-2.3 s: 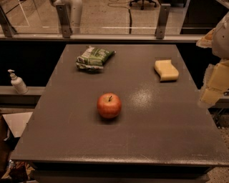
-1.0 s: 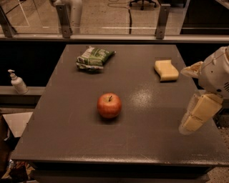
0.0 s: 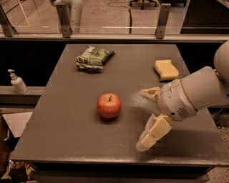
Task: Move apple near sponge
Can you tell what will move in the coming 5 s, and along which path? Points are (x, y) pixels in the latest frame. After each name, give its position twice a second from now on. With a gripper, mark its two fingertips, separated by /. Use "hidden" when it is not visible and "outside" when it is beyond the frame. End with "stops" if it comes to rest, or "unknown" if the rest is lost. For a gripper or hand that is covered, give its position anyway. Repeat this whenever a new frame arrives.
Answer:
red apple: (109, 106) (109, 106) (109, 106) (109, 106) (109, 106) (109, 106) (110, 106) (112, 107) (114, 108) (140, 107) (176, 105)
robot gripper: (140, 93)/(140, 148) (129, 93)/(129, 149) (126, 93)/(126, 150) (127, 92)/(125, 149) (127, 86)/(122, 142) (121, 83)/(114, 135) (118, 85)/(110, 129) (115, 90)/(109, 124) (113, 94)/(107, 119) (140, 93)/(132, 117) (177, 93)/(167, 113)

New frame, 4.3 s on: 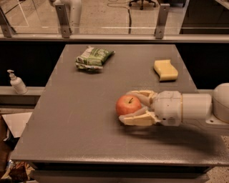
red apple: (128, 108) (164, 106) (176, 105) (175, 101) (174, 94) (173, 86) (175, 82) (179, 81) (182, 81) stops
robot gripper: (127, 94)/(121, 118) (164, 93)/(155, 114) (176, 92)/(166, 112) (176, 89)/(165, 109) (176, 82)/(164, 100) (177, 75)/(163, 92) (179, 72)/(165, 87) (184, 72)/(169, 85) (187, 72)/(171, 85) (188, 73)/(172, 86) (189, 74)/(171, 88)

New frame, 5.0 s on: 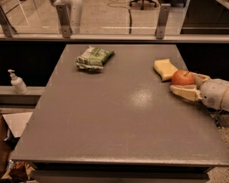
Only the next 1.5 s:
robot gripper: (189, 74)/(171, 88) (200, 74)/(174, 97) (213, 77)/(185, 104) (222, 81)/(196, 108)

